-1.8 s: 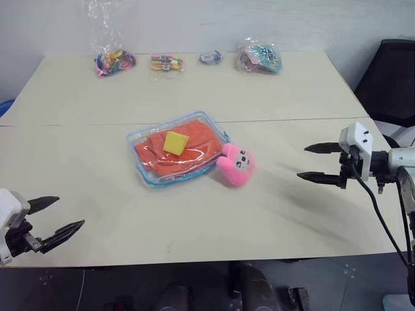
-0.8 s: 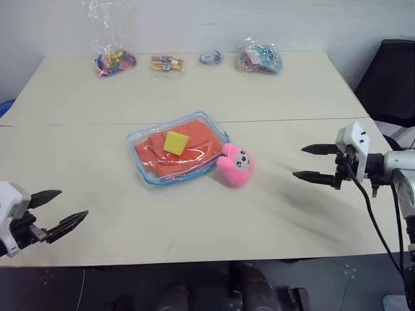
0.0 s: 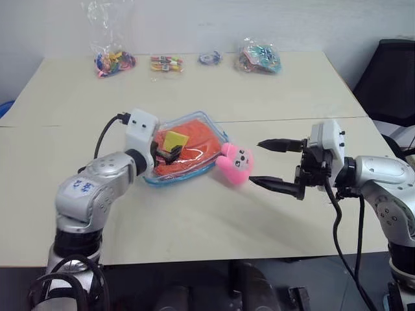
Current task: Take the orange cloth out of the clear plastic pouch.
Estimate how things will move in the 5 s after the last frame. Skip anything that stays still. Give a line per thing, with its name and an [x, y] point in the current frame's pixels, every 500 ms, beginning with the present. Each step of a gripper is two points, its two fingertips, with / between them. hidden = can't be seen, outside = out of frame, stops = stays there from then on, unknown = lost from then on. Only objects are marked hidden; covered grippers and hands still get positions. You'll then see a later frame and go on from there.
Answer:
yellow sponge block: [176, 143] [179, 142] [150, 140] [64, 159] [21, 192] [17, 200] [17, 201] [17, 201] [17, 201] hidden [17, 201]
clear pouch with blue trim: [178, 148] [178, 148] [178, 148] [178, 148] [178, 148] [178, 148] [178, 148] [178, 148] [178, 149] [178, 156] [179, 157]
orange cloth: [180, 148] [180, 148] [180, 148] [180, 148] [180, 148] [180, 148] [180, 148] [180, 148] [180, 149] [179, 155] [179, 157]
pink plush bunny: [236, 165] [236, 165] [236, 165] [236, 165] [236, 165] [236, 165] [236, 165] [236, 165] [236, 165] [240, 176] [239, 182]
left gripper: [158, 141]/[182, 146] [169, 139]/[187, 143] [144, 135]/[160, 138] [58, 154]/[74, 153] [13, 186]/[28, 184] [4, 166]/[28, 152] [46, 152]/[72, 132] [124, 158]/[139, 170] [158, 170]/[163, 184] [150, 180]/[151, 185] [150, 178]/[148, 186]
right gripper: [257, 144]/[248, 178] [256, 138]/[247, 172] [253, 133]/[244, 169] [242, 136]/[237, 173] [235, 141]/[233, 178] [238, 143]/[235, 179] [243, 146]/[239, 181] [246, 150]/[241, 185] [247, 151]/[242, 186] [248, 155]/[245, 190] [250, 161]/[248, 197]

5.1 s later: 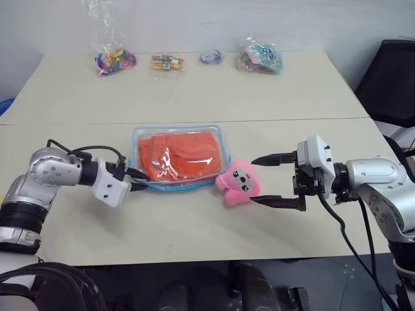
pink plush bunny: [239, 183] [239, 183] [239, 183] [243, 185] [249, 166] [239, 142] [225, 157] [219, 180] [213, 198] [208, 200] [203, 199]
left gripper: [150, 178]/[148, 187] [155, 152]/[160, 183] [209, 150]/[211, 181] [194, 153]/[196, 185] [190, 154]/[193, 185] [190, 153]/[194, 184] [192, 158]/[196, 189] [194, 167]/[200, 196] [199, 176]/[207, 202] [197, 187]/[201, 201] [195, 196]/[195, 198]
right gripper: [250, 163]/[249, 198] [259, 161]/[255, 193] [254, 164]/[248, 192] [249, 173]/[244, 185] [251, 159]/[249, 165] [244, 135]/[242, 141] [230, 145]/[230, 157] [223, 158]/[225, 178] [224, 163]/[227, 190] [224, 161]/[226, 185] [219, 161]/[221, 182]

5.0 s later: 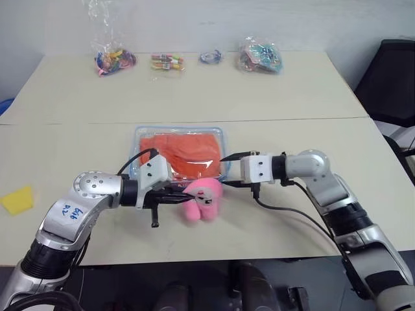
clear pouch with blue trim: [179, 159] [175, 160] [191, 154] [198, 162] [199, 165] [202, 165] [202, 165] [204, 164] [215, 160] [218, 158] [219, 158]
orange cloth: [180, 157] [176, 159] [191, 153] [198, 162] [200, 164] [202, 164] [202, 164] [204, 163] [215, 159] [218, 158] [218, 158]
pink plush bunny: [203, 199] [203, 201] [159, 185] [107, 178] [118, 188] [127, 191] [128, 191] [133, 190] [147, 183] [150, 181] [151, 180]
left gripper: [195, 196]/[195, 198] [195, 198]/[196, 201] [149, 185]/[150, 187] [97, 179]/[97, 181] [88, 179]/[106, 198] [133, 163]/[143, 196] [157, 166]/[161, 195] [171, 173]/[171, 187] [186, 162]/[187, 168] [194, 161]/[195, 164] [196, 160]/[198, 164]
right gripper: [219, 161]/[221, 182] [217, 168]/[220, 172] [231, 166]/[234, 170] [243, 171]/[245, 175] [246, 165]/[249, 193] [242, 161]/[242, 198] [240, 162]/[237, 199] [238, 165]/[235, 200] [235, 178]/[233, 200] [233, 178]/[230, 190] [235, 171]/[231, 187]

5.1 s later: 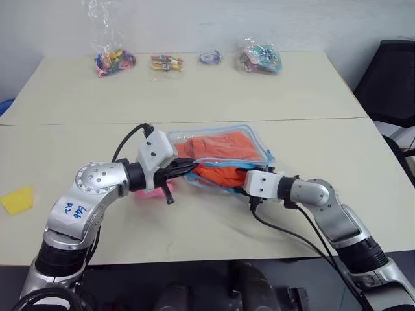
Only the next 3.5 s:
clear pouch with blue trim: [219, 158] [220, 157] [231, 160] [244, 157] [241, 154] [235, 150] stops
orange cloth: [219, 158] [219, 157] [231, 163] [251, 182] [298, 171] [323, 154] [338, 159] [347, 161]
pink plush bunny: [152, 180] [154, 179] [168, 178] [181, 177] [179, 176] [176, 174] stops
left gripper: [196, 160]/[198, 164] [199, 162]/[201, 166] [212, 142]/[214, 146] [205, 161]/[207, 164] [189, 158]/[194, 171] [166, 143]/[178, 173] [165, 142]/[174, 175] [165, 141]/[172, 176]
right gripper: [235, 169]/[231, 187] [232, 167]/[228, 180] [235, 181]/[236, 189] [279, 165]/[282, 175] [325, 142]/[327, 152] [346, 162]/[344, 167] [370, 163]/[357, 180] [385, 164]/[364, 189]

